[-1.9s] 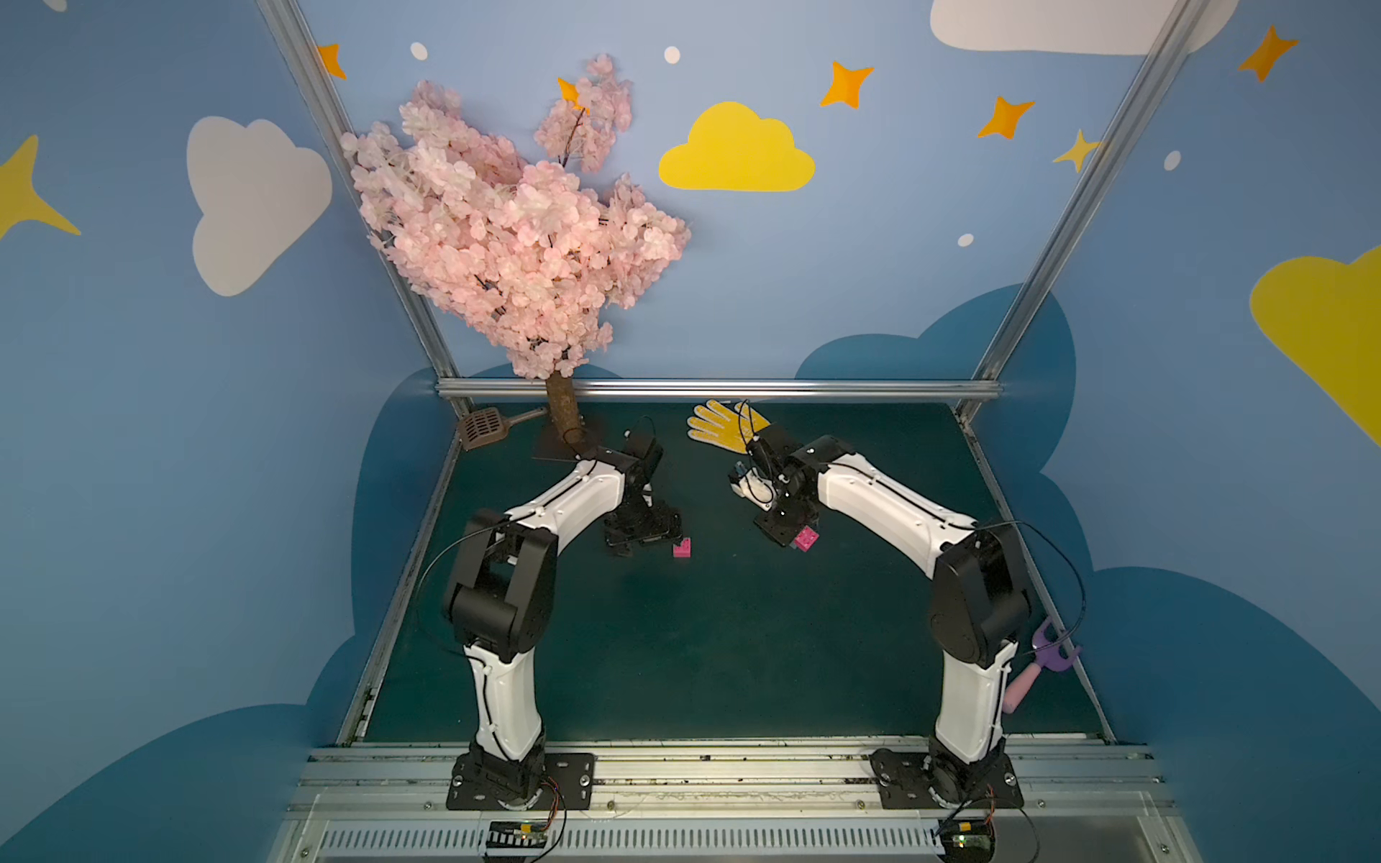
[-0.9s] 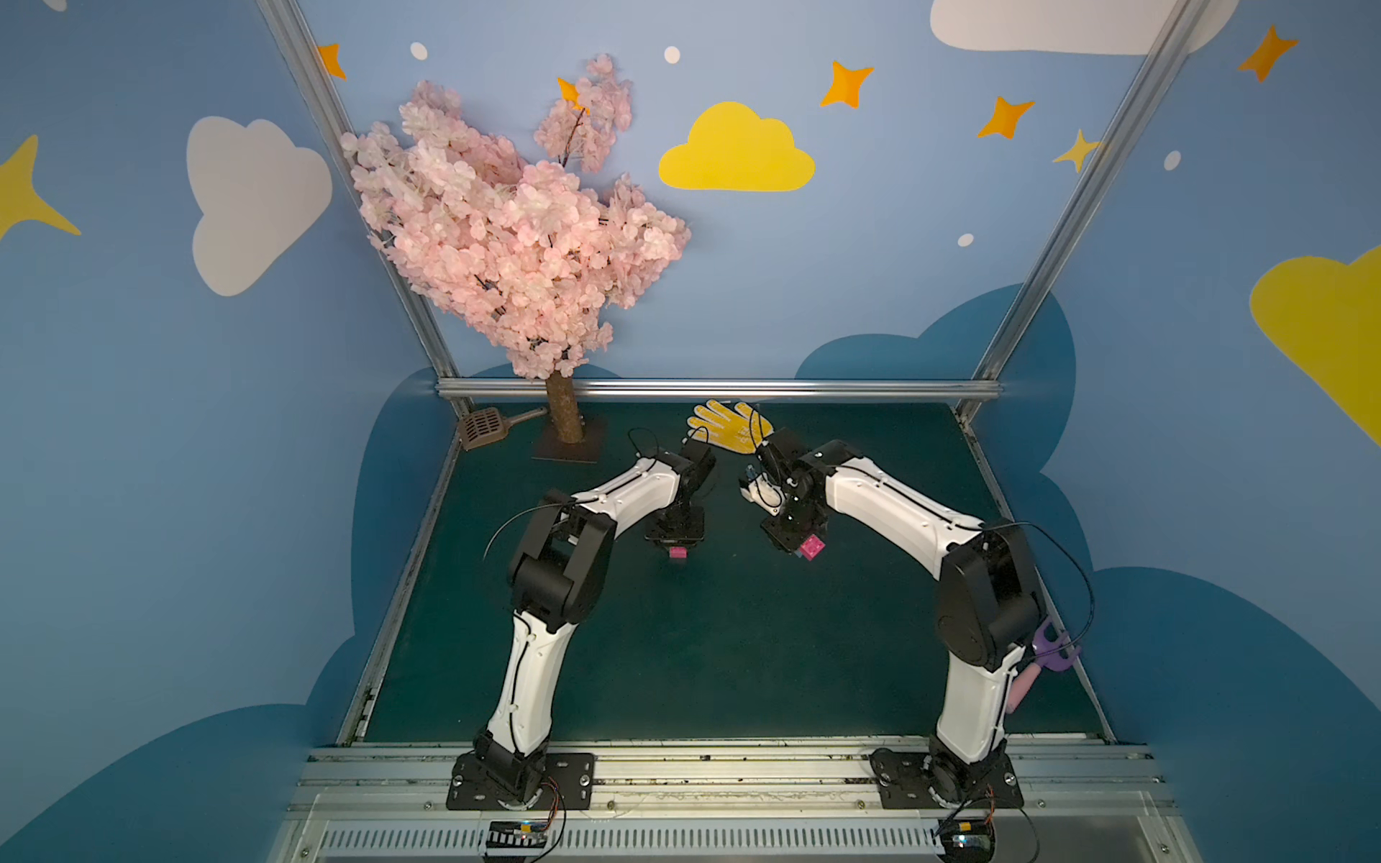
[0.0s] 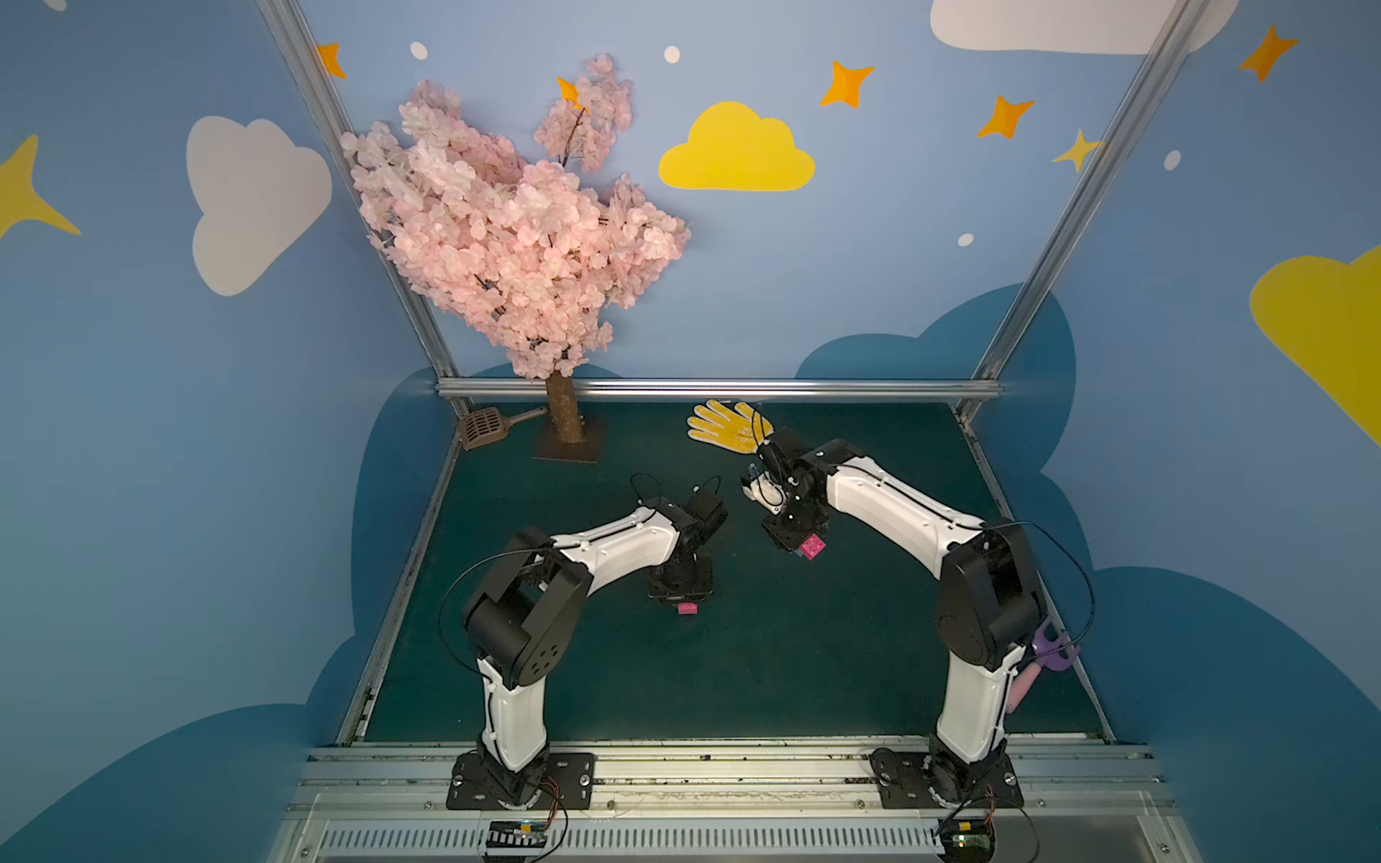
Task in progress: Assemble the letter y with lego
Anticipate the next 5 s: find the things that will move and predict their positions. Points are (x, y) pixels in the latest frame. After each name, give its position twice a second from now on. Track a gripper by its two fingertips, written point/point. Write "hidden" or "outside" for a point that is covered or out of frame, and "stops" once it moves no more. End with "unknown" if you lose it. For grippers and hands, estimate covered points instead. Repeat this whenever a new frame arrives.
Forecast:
multicolored lego assembly: (796, 535) (796, 535) (796, 535) (779, 547) (749, 576) (732, 588) (728, 589) stops
left gripper: (675, 602)/(697, 602) (686, 606)/(708, 606) (681, 606)/(719, 606) (618, 554)/(666, 541) (569, 535)/(622, 517) (551, 536)/(606, 516) stops
right gripper: (785, 542)/(798, 529) (785, 542)/(798, 529) (785, 542)/(798, 529) (768, 555)/(778, 539) (741, 586)/(745, 569) (727, 598)/(726, 581) (723, 600)/(721, 583) stops

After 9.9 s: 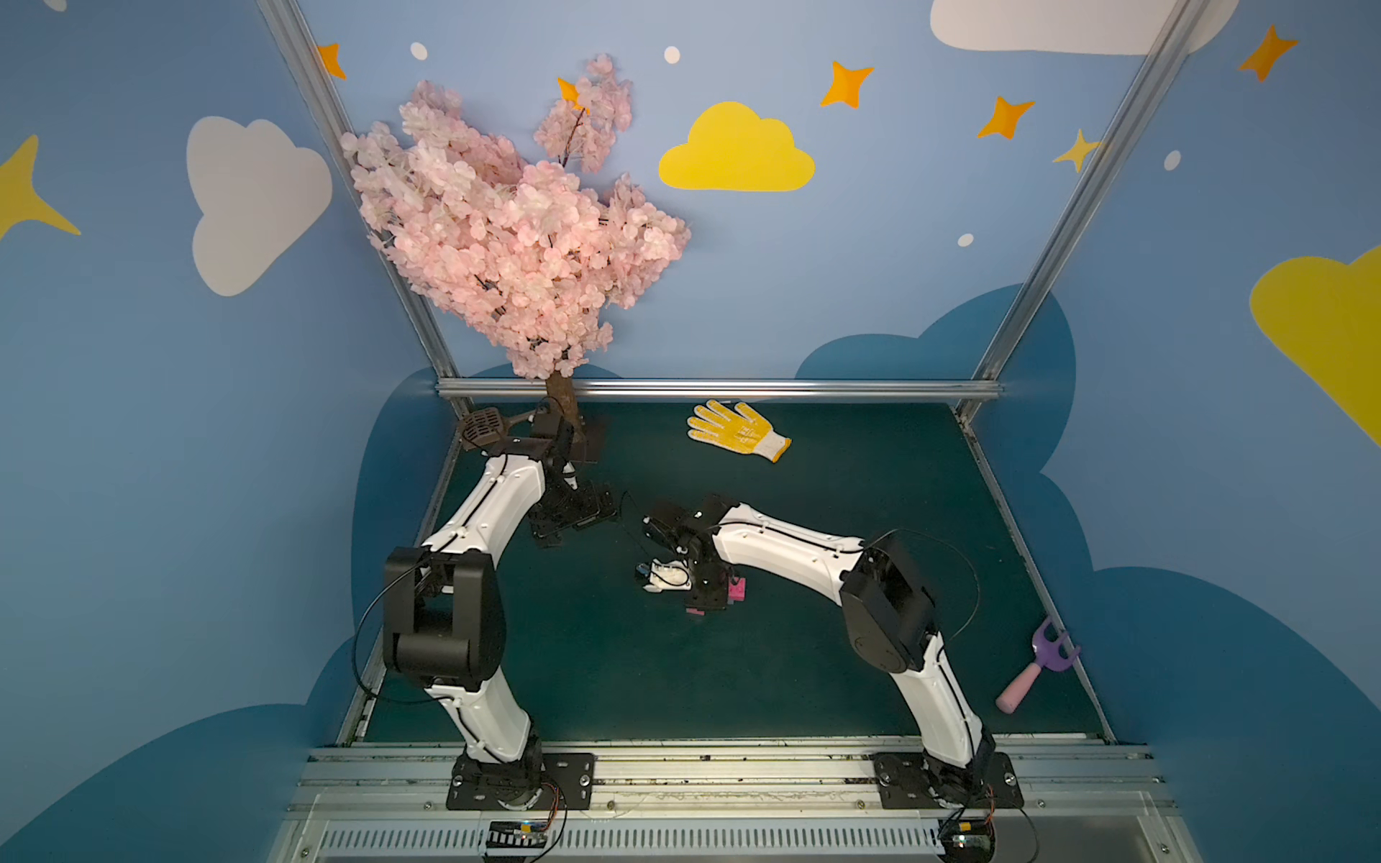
small pink lego brick: (695, 604) (693, 606) (693, 606) (693, 606) (693, 606) (693, 606) (693, 606) (698, 598) (711, 579) stops
multicolored lego assembly: (719, 587) (719, 588) (719, 589) (719, 589) (719, 589) (719, 589) (719, 589) (728, 584) (748, 576) stops
right gripper: (712, 598)/(712, 580) (710, 599)/(712, 582) (710, 600)/(712, 583) (710, 600)/(712, 583) (710, 600)/(712, 583) (710, 600)/(712, 583) (710, 600)/(712, 583) (719, 594)/(723, 577) (739, 582)/(746, 566) stops

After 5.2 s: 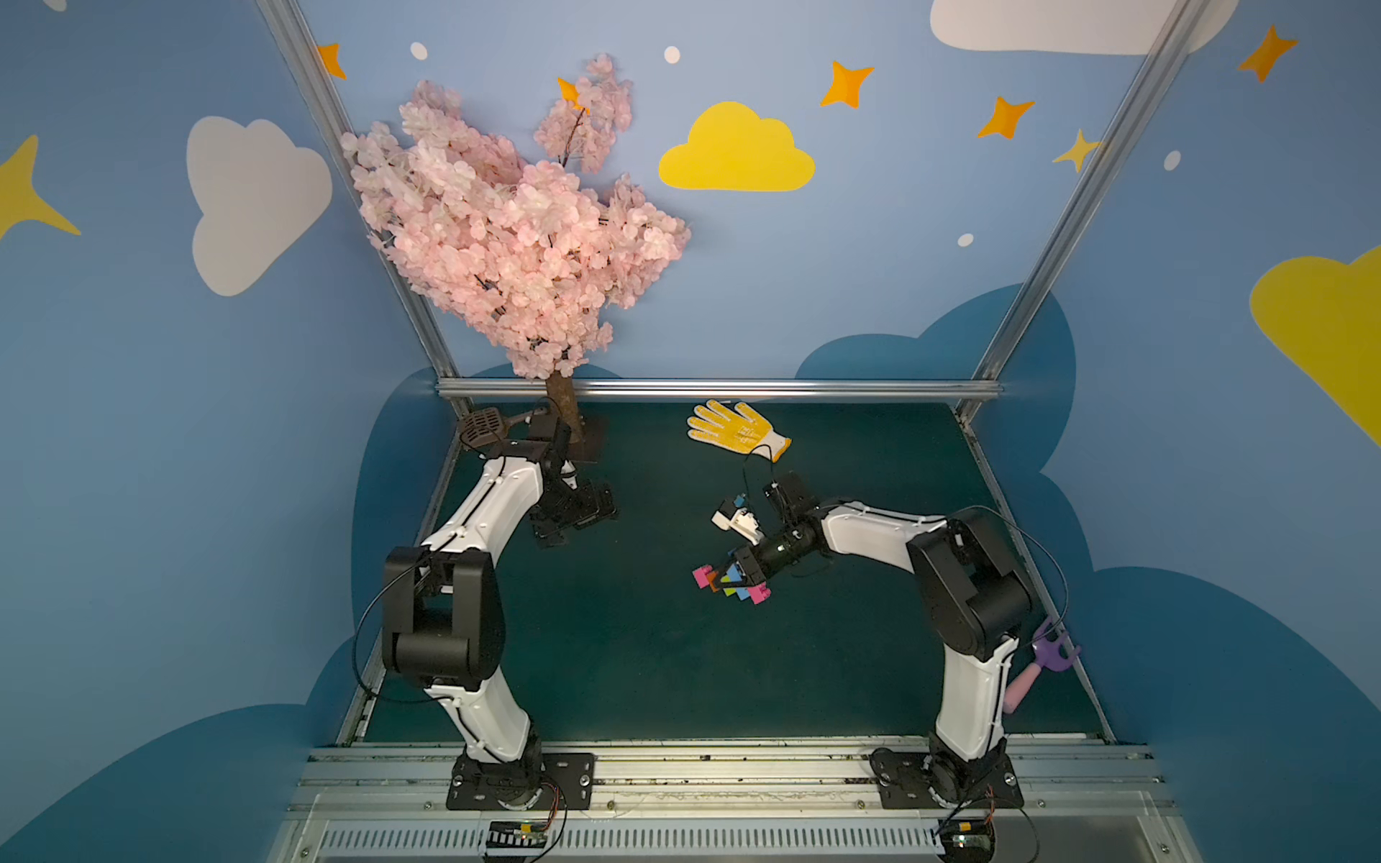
left gripper: (548, 537)/(606, 516) (548, 537)/(606, 516) (548, 537)/(606, 516) (548, 537)/(606, 516) (548, 537)/(606, 516) (546, 535)/(606, 513) (544, 539)/(604, 516) (529, 543)/(594, 527) (514, 546)/(584, 539) stops
right gripper: (738, 572)/(742, 574) (738, 573)/(742, 575) (738, 581)/(744, 576) (740, 579)/(750, 563) (766, 526)/(781, 516) (880, 524)/(898, 494) (887, 565)/(917, 535) (882, 556)/(928, 533) (877, 547)/(939, 532) stops

